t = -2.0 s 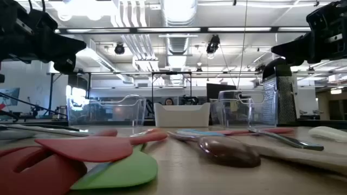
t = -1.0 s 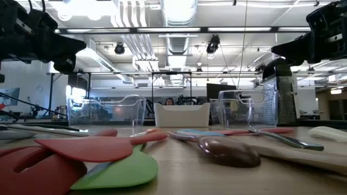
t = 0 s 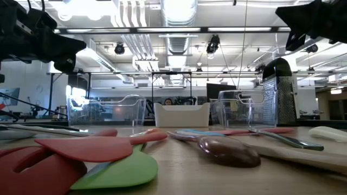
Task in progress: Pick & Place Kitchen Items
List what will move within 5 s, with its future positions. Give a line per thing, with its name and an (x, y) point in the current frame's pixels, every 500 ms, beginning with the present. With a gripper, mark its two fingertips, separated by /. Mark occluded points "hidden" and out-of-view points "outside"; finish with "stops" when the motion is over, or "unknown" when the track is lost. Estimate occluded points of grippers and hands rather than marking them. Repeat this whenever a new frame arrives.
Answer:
robot's left gripper: (85, 51)/(84, 50) (87, 42)/(86, 41) (84, 15)/(83, 13) (85, 18)/(84, 16) (86, 22)/(85, 20) (86, 26)/(86, 25) (87, 27)/(86, 26) (88, 28)/(87, 26) (88, 28)/(87, 27) (88, 34)/(88, 32) (88, 34)/(88, 33)
robot's right gripper: (276, 11)/(275, 12) (277, 2)/(276, 2) (245, 1)/(244, 1) (240, 5)/(240, 5) (257, 2)/(256, 2) (272, 1)/(272, 1) outside outside outside outside outside

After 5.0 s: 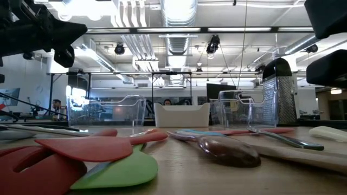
teal-handled knife: hidden (340, 151) (336, 124) (301, 72) (263, 58) (225, 55) (210, 65) (200, 77) (190, 90) (184, 100) hidden
robot's right gripper: outside outside outside (300, 70)/(298, 71) (233, 61)/(233, 61) (206, 55)/(206, 55) (187, 56)/(187, 56) (186, 86)/(185, 86) (182, 95)/(182, 95) (179, 97)/(178, 97) (179, 111)/(178, 110)

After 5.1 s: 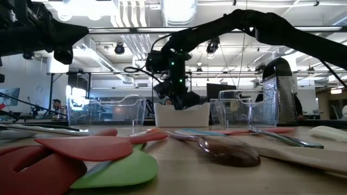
robot's right gripper: (179, 113)/(178, 112) (179, 114)/(177, 113) (177, 100)/(175, 97) (189, 65)/(188, 64) (202, 22)/(202, 24) (231, 14)/(230, 16) (278, 37)/(278, 38) (236, 54)/(237, 56) (191, 55)/(196, 60) (186, 60)/(193, 68) (175, 100)/(183, 103)

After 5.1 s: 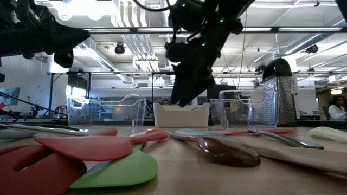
blue silicone spatula: (201, 133) (201, 133) (207, 131) (228, 125) (235, 109) (233, 64) (233, 60) (239, 77) (244, 94) (247, 104) (249, 112)
robot's right gripper: (172, 104)/(181, 107) (175, 137)/(186, 134) (183, 139)/(190, 135) (196, 138)/(196, 138) (201, 123)/(201, 123) (202, 60)/(202, 61) (213, 55)/(214, 55) (219, 82)/(220, 82) (221, 100)/(221, 100) (221, 112)/(221, 112) (224, 118)/(224, 118)

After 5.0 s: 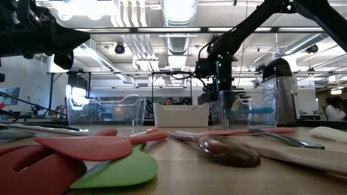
blue silicone spatula: (249, 112) (249, 119) (248, 124) stops
robot's left gripper: (91, 43)/(90, 42) (91, 43)/(90, 42) (91, 43)/(90, 42) (91, 43)/(90, 42) (91, 40)/(90, 39) (87, 37)/(86, 35) (87, 37)/(86, 35) (89, 39)/(88, 38) (89, 46)/(88, 45) stops
robot's right gripper: (224, 118)/(224, 118) (222, 119)/(223, 118) (222, 113)/(225, 112) (215, 71)/(217, 71) (215, 18)/(216, 20) (231, 18)/(231, 21) (238, 32)/(238, 36) (209, 19)/(209, 26) (231, 30)/(235, 47) (243, 83)/(260, 95) (248, 94)/(272, 107)

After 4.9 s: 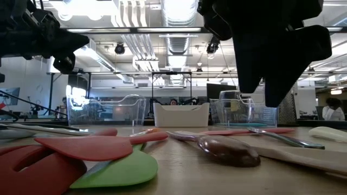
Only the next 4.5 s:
wooden spatula: (285, 153) (285, 153) (285, 153) (284, 153) (283, 150) (281, 148) (279, 147) (281, 141) (280, 114) (269, 70)
robot's left gripper: (89, 47)/(89, 46) (89, 45)/(89, 44) (89, 42)/(89, 41) (89, 42)/(89, 41) stops
robot's right gripper: (246, 91)/(270, 105) (245, 101)/(266, 113) (277, 170)/(293, 165) (269, 184)/(292, 175) (264, 173)/(285, 163) (264, 172)/(278, 164) (272, 171)/(277, 168) (280, 143)/(284, 140) (282, 122)/(285, 121) (262, 65)/(264, 64)

